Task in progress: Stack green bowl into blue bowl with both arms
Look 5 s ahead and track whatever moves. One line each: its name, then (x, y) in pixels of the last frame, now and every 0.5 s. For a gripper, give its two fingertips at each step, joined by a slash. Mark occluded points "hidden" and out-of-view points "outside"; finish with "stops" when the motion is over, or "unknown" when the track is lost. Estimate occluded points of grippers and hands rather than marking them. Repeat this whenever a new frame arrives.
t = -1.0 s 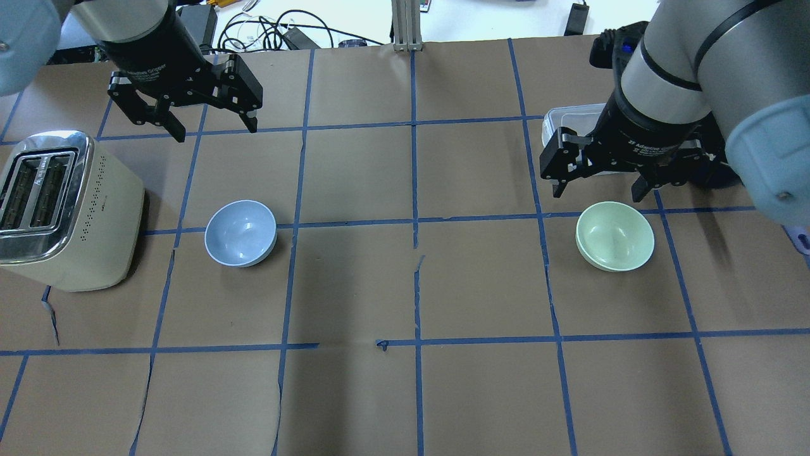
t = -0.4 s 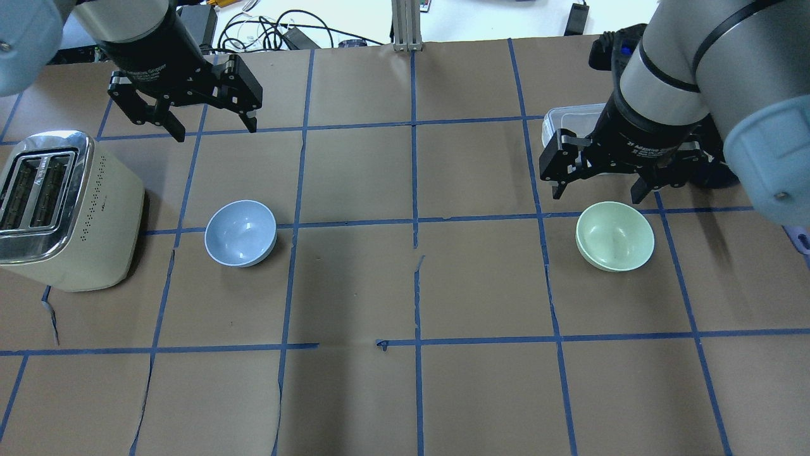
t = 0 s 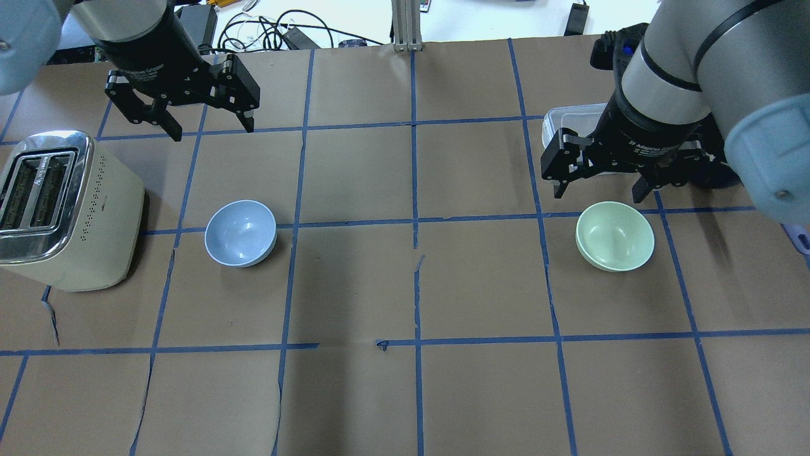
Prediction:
blue bowl: (240, 233) (240, 233) (240, 233) (240, 233) (240, 233) (240, 233) (240, 233) (246, 228) (274, 214) (340, 201) (410, 196)
green bowl: (615, 237) (615, 237) (615, 237) (615, 237) (615, 237) (615, 237) (615, 237) (615, 237) (615, 237) (619, 225) (628, 196)
robot's left gripper: (180, 138)/(246, 130) (179, 137)/(246, 129) (179, 136)/(245, 128) (177, 142)/(243, 135) (163, 177)/(219, 172) (179, 218)/(227, 215) (190, 238)/(229, 235) (216, 237)/(228, 236) (249, 214)/(251, 214) (337, 215)/(339, 215) (378, 209)/(379, 208)
robot's right gripper: (560, 192)/(631, 196) (568, 187)/(640, 193) (572, 169)/(644, 175) (570, 161)/(641, 167) (566, 167)/(634, 172) (551, 165)/(610, 168) (561, 180)/(612, 182) (554, 203)/(600, 200) (558, 224)/(600, 221) (580, 222)/(588, 221) (588, 197)/(590, 197)

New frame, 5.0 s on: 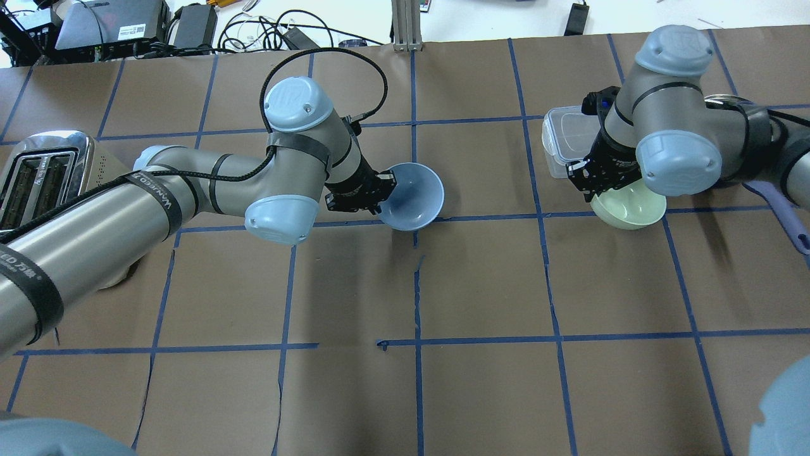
green bowl: (628, 196) (612, 174) (584, 166) (526, 155) (476, 161) (440, 178) (423, 191) (416, 193) stops
robot's left gripper: (378, 209)/(379, 208) (382, 202)/(392, 198) (328, 177)/(362, 165) (226, 151)/(277, 146) (200, 155)/(257, 151) (197, 155)/(254, 151) (196, 155)/(253, 151) (195, 155)/(253, 151) (196, 154)/(254, 150) (197, 154)/(255, 150) (195, 143)/(254, 139)
robot's right gripper: (588, 197)/(590, 197) (569, 164)/(572, 164) (544, 160)/(547, 160) (486, 151)/(489, 152) (421, 158)/(424, 158) (394, 178)/(396, 178) (392, 183)/(395, 183) (378, 177)/(408, 182) (394, 140)/(441, 143) (480, 139)/(533, 138) (523, 171)/(583, 170)

